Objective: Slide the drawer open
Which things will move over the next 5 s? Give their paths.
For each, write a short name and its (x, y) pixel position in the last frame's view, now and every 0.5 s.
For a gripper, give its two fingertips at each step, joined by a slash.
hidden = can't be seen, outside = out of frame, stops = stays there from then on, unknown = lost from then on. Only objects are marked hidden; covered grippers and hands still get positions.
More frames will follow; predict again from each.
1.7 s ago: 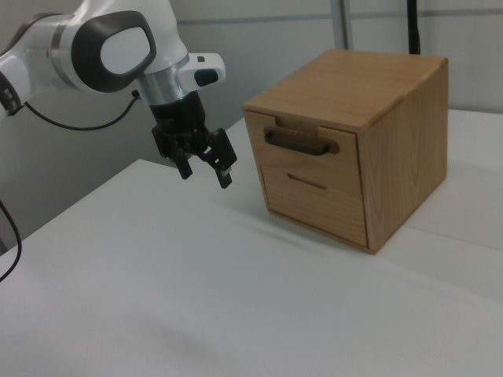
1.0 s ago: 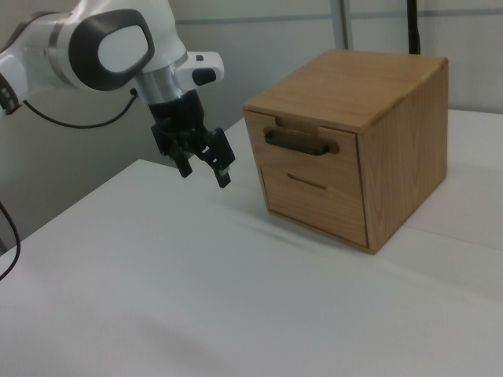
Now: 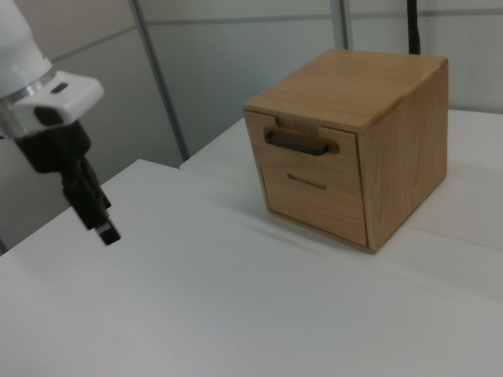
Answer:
wooden drawer with black handle: (330, 132) (330, 132) (330, 132) (330, 132) (330, 132) (330, 132) (330, 132) (330, 132) (321, 139) (310, 149) (299, 159)
gripper: (114, 240)/(107, 210) (90, 265)/(97, 227) (138, 233)/(158, 189) (199, 202)/(217, 159) (236, 170)/(247, 128) (273, 160)/(281, 120) (288, 170)/(293, 135) (293, 157)/(295, 145) (293, 156)/(294, 147) (278, 169)/(280, 162) (262, 192)/(265, 185)

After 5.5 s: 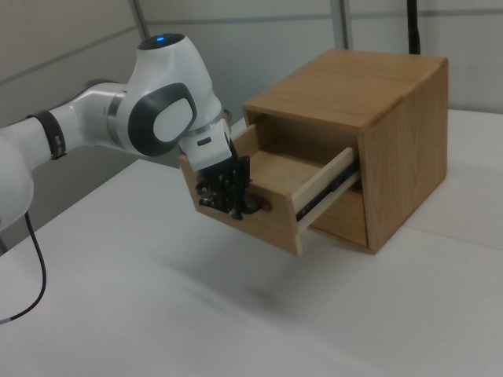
wooden drawer with black handle: (274, 179) (270, 183) (266, 186) stops
gripper: (240, 220)/(244, 213) (227, 227)/(233, 220) (225, 214)/(231, 207) (214, 198)/(233, 170) (211, 181)/(217, 146) (220, 188)/(203, 163) (228, 190)/(193, 180) (234, 204)/(194, 201) (229, 204)/(193, 197) (221, 205)/(188, 195) (221, 205)/(188, 195)

